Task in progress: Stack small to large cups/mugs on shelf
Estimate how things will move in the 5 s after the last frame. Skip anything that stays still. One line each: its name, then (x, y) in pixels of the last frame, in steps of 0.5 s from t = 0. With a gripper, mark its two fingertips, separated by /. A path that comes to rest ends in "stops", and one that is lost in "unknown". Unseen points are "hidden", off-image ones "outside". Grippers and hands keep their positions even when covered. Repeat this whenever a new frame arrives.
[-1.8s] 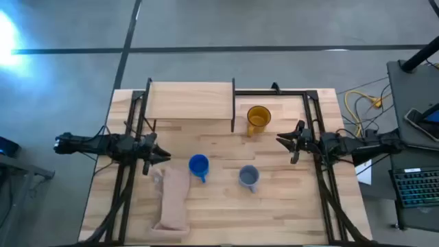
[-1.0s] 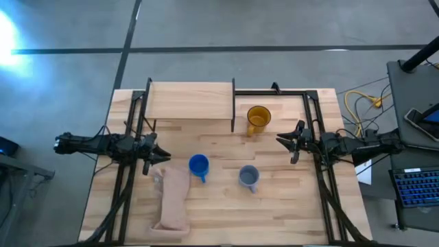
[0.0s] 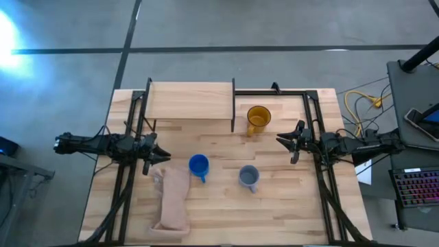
blue mug: (199, 167) (199, 167) (199, 167) (199, 167) (199, 167) (199, 167) (199, 167) (198, 168) (198, 169) (189, 153) (174, 128)
robot's left gripper: (171, 158)/(171, 160) (171, 158)/(171, 160) (170, 144)/(169, 146) (156, 122)/(155, 124) (183, 144)/(184, 146) (193, 155)/(196, 156) (191, 155)/(194, 157) (192, 158)/(194, 160) (195, 162)/(196, 163) (174, 139)/(174, 139) (155, 87)/(155, 88)
robot's right gripper: (276, 138)/(276, 135) (281, 128)/(280, 127) (283, 122)/(283, 121) (283, 123)/(283, 122) (282, 128)/(281, 127) (280, 129)/(280, 128) stops

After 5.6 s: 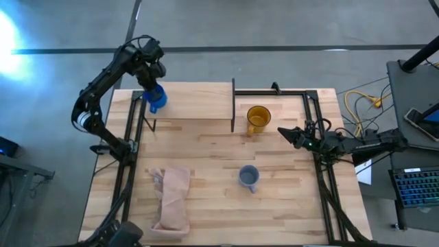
robot's left gripper: (153, 89)/(154, 89) (158, 91)/(158, 91) (159, 88)/(160, 89) (158, 85)/(161, 89) (159, 80)/(161, 84) (158, 96)/(160, 99) (170, 104)/(170, 104) (166, 108)/(166, 108) (200, 102)/(200, 102) stops
robot's right gripper: (277, 128)/(277, 128) (277, 128)/(277, 128) (277, 128)/(277, 128) (277, 128)/(277, 128) (277, 128)/(277, 128) (277, 128)/(277, 128) (277, 129)/(277, 128) (277, 129)/(277, 128) (281, 124)/(280, 124) (298, 113)/(296, 112) (284, 119)/(284, 118)

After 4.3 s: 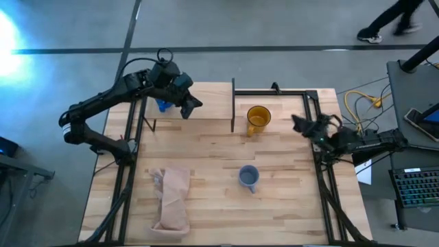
grey mug: (249, 177) (249, 177) (249, 177) (249, 177) (249, 177) (249, 177) (249, 177) (250, 177) (242, 170) (233, 162) (218, 128)
robot's left gripper: (202, 104)/(202, 104) (202, 99)/(202, 99) (194, 103)/(194, 103) (182, 108)/(182, 108) (180, 114)/(180, 114) (177, 115)/(177, 115) (176, 115)/(176, 115) (177, 116)/(177, 116) (177, 115)/(177, 115) (163, 118)/(163, 118) (165, 123)/(165, 123)
robot's right gripper: (294, 115)/(292, 114) (297, 117)/(295, 115) (278, 126)/(279, 124) (267, 154)/(269, 152) (252, 170)/(255, 168) (253, 173)/(256, 170) (254, 171)/(257, 169) (255, 171)/(257, 169) (251, 170)/(252, 169) (238, 156)/(238, 156) (228, 116)/(228, 116)

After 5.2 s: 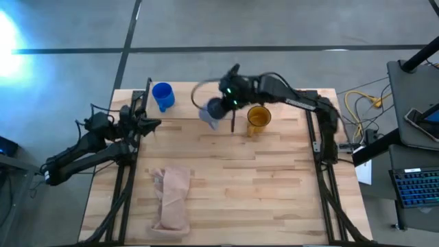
grey mug: (211, 113) (199, 102) (207, 99) (216, 97) stops
robot's left gripper: (165, 122)/(165, 122) (155, 122)/(155, 122) (165, 120)/(165, 120) (175, 103)/(175, 103) (181, 102)/(181, 102) (182, 99)/(182, 99) (183, 100)/(183, 100) (185, 101)/(185, 101) (185, 100)/(185, 100) (200, 95)/(200, 95) (197, 94)/(197, 94)
robot's right gripper: (219, 104)/(219, 104) (207, 95)/(207, 95) (218, 92)/(218, 92) (224, 89)/(224, 89) (226, 92)/(226, 92) (225, 94)/(225, 93) (224, 94)/(225, 93) (222, 92)/(225, 91) (221, 87)/(224, 85) (239, 89)/(242, 87) (235, 93)/(235, 93)

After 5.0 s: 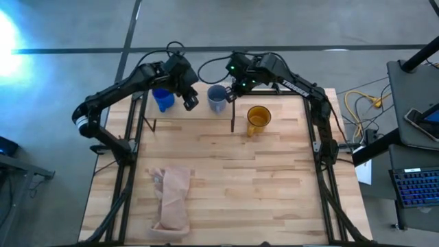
grey mug: (217, 98) (213, 98) (209, 98) (204, 98) (203, 98) (203, 98) (203, 98) (203, 98) (202, 98) (197, 98) (191, 98)
robot's left gripper: (197, 94)/(197, 94) (193, 98)/(193, 98) (192, 97)/(192, 97) (190, 99)/(190, 99) (187, 94)/(187, 94) (189, 90)/(193, 93) (189, 87)/(193, 89) (192, 87)/(196, 90) (191, 91)/(195, 92) (189, 90)/(189, 90) (182, 89)/(182, 89)
robot's right gripper: (235, 93)/(235, 93) (228, 97)/(228, 97) (221, 98)/(221, 98) (214, 98)/(214, 98) (214, 99)/(214, 99) (220, 100)/(225, 97) (233, 89)/(238, 85) (245, 81)/(251, 77) (246, 82)/(252, 78) (246, 85)/(252, 81) (244, 87)/(250, 83)

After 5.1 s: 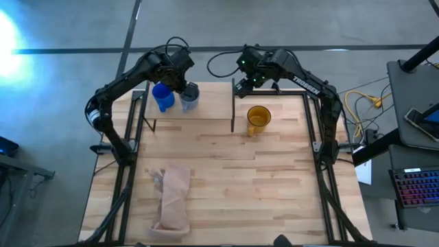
robot's left gripper: (181, 89)/(181, 89) (180, 90)/(180, 90) (178, 91)/(179, 91) (174, 88)/(178, 90) (170, 106)/(173, 108) (179, 111)/(179, 111) (185, 110)/(185, 110) (181, 108)/(181, 108) (184, 106)/(184, 106) (179, 107)/(179, 107) (170, 113)/(170, 113)
robot's right gripper: (244, 87)/(250, 83) (243, 89)/(249, 84) (243, 89)/(248, 85) (242, 89)/(248, 84) (223, 98)/(227, 94) (220, 102)/(220, 101) (218, 105)/(219, 104) (223, 106)/(223, 106) (257, 111)/(262, 107) (261, 117)/(270, 115) (266, 118)/(275, 118)

